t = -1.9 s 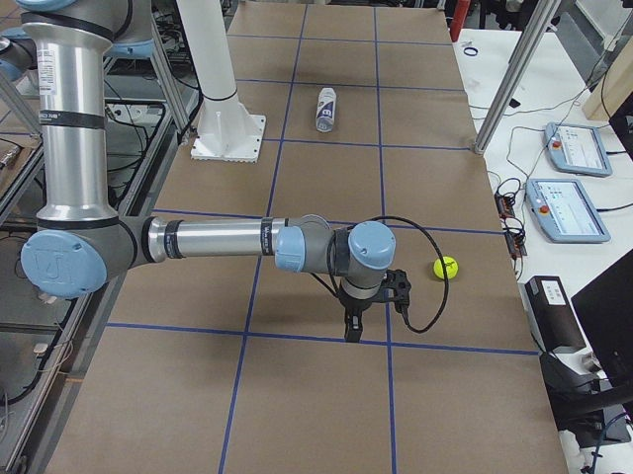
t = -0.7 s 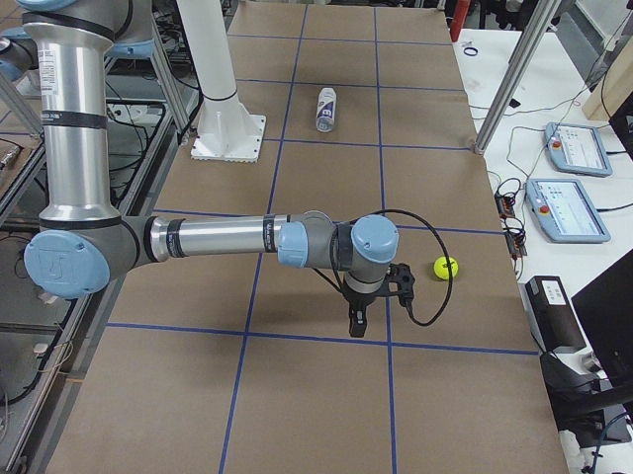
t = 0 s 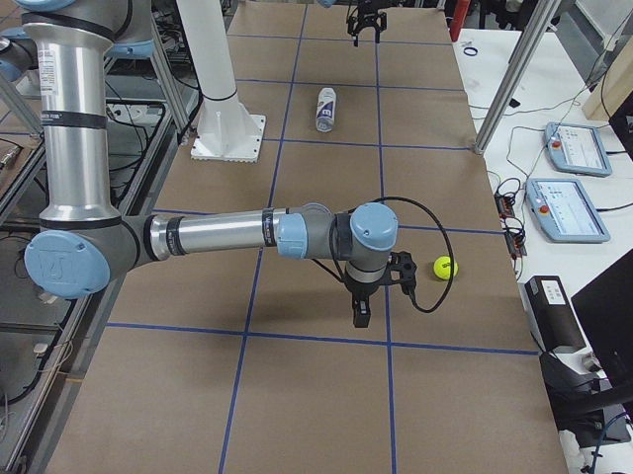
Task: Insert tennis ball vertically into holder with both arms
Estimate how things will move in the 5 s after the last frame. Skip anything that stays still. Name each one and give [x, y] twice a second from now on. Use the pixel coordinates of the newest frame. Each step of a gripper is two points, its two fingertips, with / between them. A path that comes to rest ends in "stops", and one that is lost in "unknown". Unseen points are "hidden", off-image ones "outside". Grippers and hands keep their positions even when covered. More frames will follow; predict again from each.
clear tennis ball can: [325, 110] [325, 110] [325, 110] [325, 110] [325, 110] [325, 110] [325, 110] [327, 108] [332, 103] [336, 99] [344, 97]
robot's left gripper: [376, 42]/[356, 45] [359, 80]/[337, 83] [344, 101]/[322, 103] [338, 111]/[316, 112] [338, 115]/[317, 116] [336, 117]/[315, 119] [335, 121]/[315, 123] [335, 125]/[314, 126] [334, 125]/[317, 126] [342, 111]/[324, 115] [360, 91]/[342, 100]

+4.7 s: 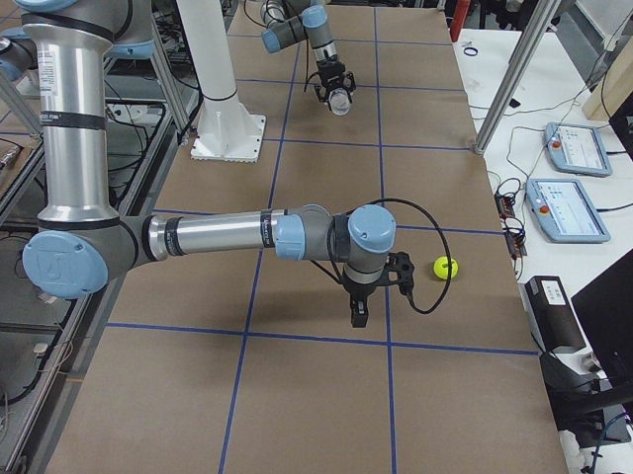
clear tennis ball can: [338, 97] [349, 97] [360, 97] [362, 100] [361, 105] [360, 110] stops
robot's left gripper: [350, 103]/[332, 109] [367, 79]/[350, 89] [375, 70]/[361, 79] [374, 79]/[361, 85] [371, 82]/[358, 89] [370, 84]/[358, 91] [370, 85]/[358, 93] [370, 84]/[358, 92] [371, 82]/[355, 91] [375, 67]/[359, 77] [364, 45]/[349, 55]
robot's right gripper: [353, 286]/[356, 321] [357, 283]/[360, 317] [359, 276]/[364, 309] [360, 272]/[365, 306] stops

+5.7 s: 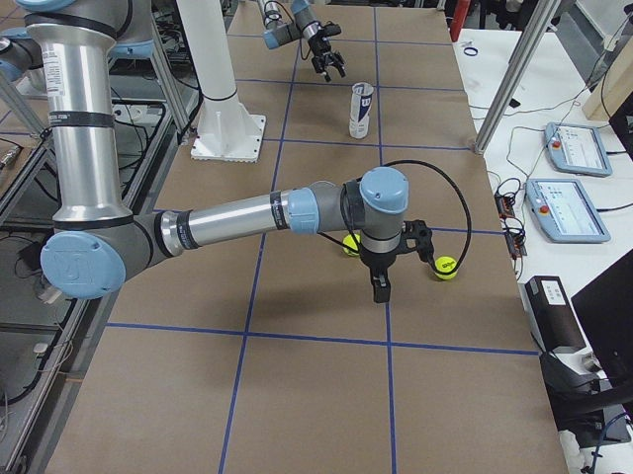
yellow tennis ball: [353, 245] [353, 245] [353, 245] [353, 245] [353, 245] [353, 245] [355, 241] [361, 227] [368, 212] [375, 192] [383, 171]
robot's left gripper: [343, 77]/[329, 81] [344, 89]/[332, 94] [345, 90]/[332, 96] [345, 92]/[333, 98] [345, 92]/[333, 98] [346, 92]/[334, 98] [346, 92]/[334, 98] [345, 92]/[333, 98] [347, 97]/[335, 103] [358, 101]/[347, 110] [360, 102]/[348, 112]
robot's right gripper: [371, 266]/[378, 299] [370, 253]/[375, 285] [366, 227]/[368, 255] [360, 222]/[362, 247] [359, 226]/[362, 250] [357, 231]/[360, 255] [354, 233]/[357, 256] [354, 234]/[357, 251] [370, 203]/[373, 221] [383, 172]/[386, 190] [386, 157]/[389, 175]

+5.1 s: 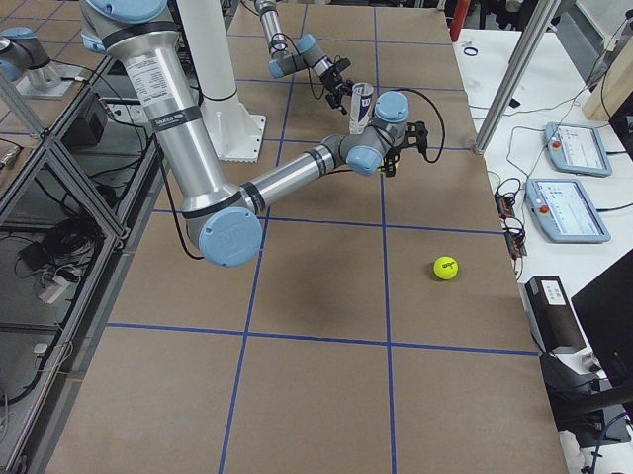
yellow tennis ball: [385, 165] [384, 164] [383, 163] [383, 162] [382, 161] [382, 159] [381, 155] [380, 140] [380, 121] [374, 106] [367, 94]
robot's left gripper: [358, 104]/[346, 114] [355, 112]/[343, 122] [360, 111]/[348, 122] [360, 113]/[349, 124] [362, 116]/[350, 127] [362, 116]/[351, 127] [363, 117]/[352, 129] stops
robot's right gripper: [387, 156]/[389, 174] [386, 154]/[388, 172] [385, 154]/[387, 171] [384, 154]/[386, 171] [384, 152]/[386, 170] [383, 150]/[386, 167] [381, 145]/[383, 162] [381, 136]/[383, 154] [380, 115]/[381, 132] [374, 88]/[376, 106] [361, 77]/[363, 94]

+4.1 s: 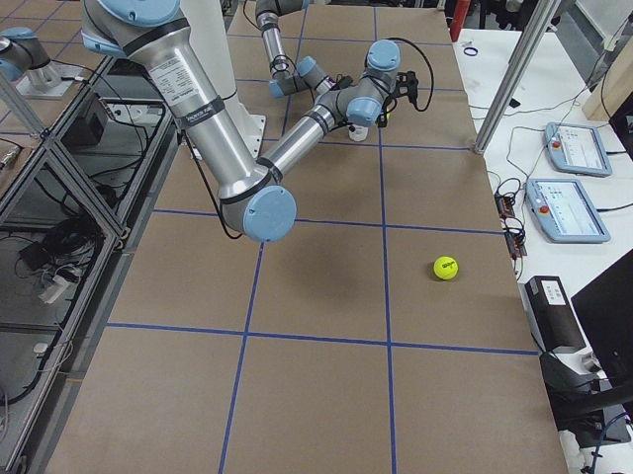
yellow tennis ball: [380, 116] [372, 103] [365, 90] [358, 79] [360, 80] [363, 80] [363, 80] [362, 94] [360, 114] [358, 131] [358, 131]
robot's right gripper: [378, 107]/[380, 124] [372, 82]/[373, 99] [359, 77]/[360, 93] [359, 73]/[361, 89] [363, 74]/[365, 89] [363, 75]/[365, 90] [363, 75]/[365, 90] [364, 77]/[366, 91] [365, 76]/[367, 93] [366, 68]/[368, 89] [384, 71]/[386, 93]

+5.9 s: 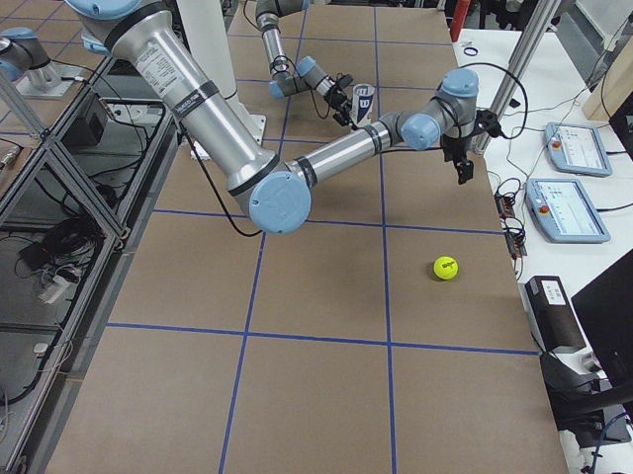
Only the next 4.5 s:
yellow tennis ball with logo: [445, 268] [445, 268] [445, 268] [445, 268] [446, 268] [443, 239] [437, 169] [428, 107] [406, 91] [384, 75]
robot's right gripper: [448, 162]/[461, 182] [455, 228]/[473, 249] [449, 253]/[467, 274] [446, 252]/[463, 272] [442, 256]/[459, 276] [445, 257]/[457, 271] [459, 180]/[469, 196] [425, 92]/[428, 109] [393, 53]/[395, 69] [381, 58]/[383, 73]

